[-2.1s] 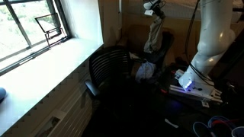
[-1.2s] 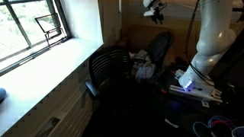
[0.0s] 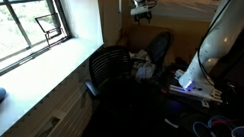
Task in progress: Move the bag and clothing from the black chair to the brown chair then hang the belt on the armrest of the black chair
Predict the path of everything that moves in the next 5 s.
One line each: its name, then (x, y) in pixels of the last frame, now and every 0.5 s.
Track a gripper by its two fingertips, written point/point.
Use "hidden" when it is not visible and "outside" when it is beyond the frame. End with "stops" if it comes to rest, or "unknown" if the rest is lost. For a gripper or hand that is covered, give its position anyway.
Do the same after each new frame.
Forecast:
robot gripper: (139, 25)/(149, 23) (132, 38)/(143, 35) (132, 39)/(143, 35) (124, 49)/(136, 45) (121, 59)/(132, 55) (124, 74)/(133, 68) (125, 84)/(132, 77) (125, 92)/(131, 85) (121, 96)/(130, 90) (119, 99)/(129, 93) (119, 102)/(130, 97)

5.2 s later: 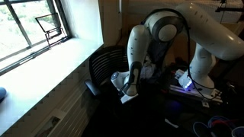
brown leather belt: (120, 104) (120, 104) (120, 104) (120, 104) (120, 104) (120, 102) (119, 99) (120, 95) (123, 101) (116, 105) (101, 104)
robot gripper: (119, 103)/(130, 98) (120, 105)/(130, 100) (121, 106)/(130, 102) (123, 105)/(127, 103) (123, 104)/(125, 103) (122, 99)/(125, 98) (122, 91)/(124, 90) (122, 84)/(124, 84) (124, 90)/(126, 89) (116, 93)/(118, 93) (101, 91)/(104, 91)

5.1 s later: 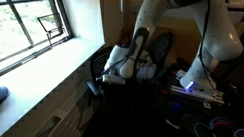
brown leather belt: (99, 104) (97, 99) (95, 97) (93, 97) (91, 97) (91, 98) (86, 98) (73, 89) (50, 64) (67, 60) (78, 56)
robot gripper: (100, 91)/(102, 91) (95, 83)/(97, 84) (93, 80)/(95, 81) (93, 80)/(95, 81) (93, 80)/(95, 81) (93, 80)/(95, 81) (86, 82)/(88, 83) (55, 64)/(59, 65) outside (12, 3)/(16, 2) outside

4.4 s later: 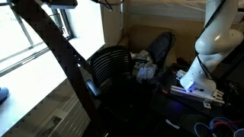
brown leather belt: (65, 61) (77, 56) (74, 60) (84, 52) (91, 29) (112, 18) (125, 22) (144, 10) (140, 16) (133, 17) (133, 16)

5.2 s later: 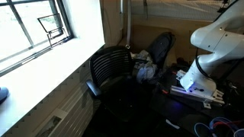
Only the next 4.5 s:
brown leather belt: (133, 16) (123, 20) (121, 24) (120, 28) (118, 34) (120, 40) (121, 48) (122, 55) (125, 61) (128, 68)
robot gripper: outside outside (120, 3)/(122, 3) (118, 9)/(121, 9) (115, 15)/(118, 15) (115, 23)/(118, 23) (117, 30)/(120, 30) (119, 34)/(123, 33) (120, 36)/(127, 34) (121, 38)/(130, 36)

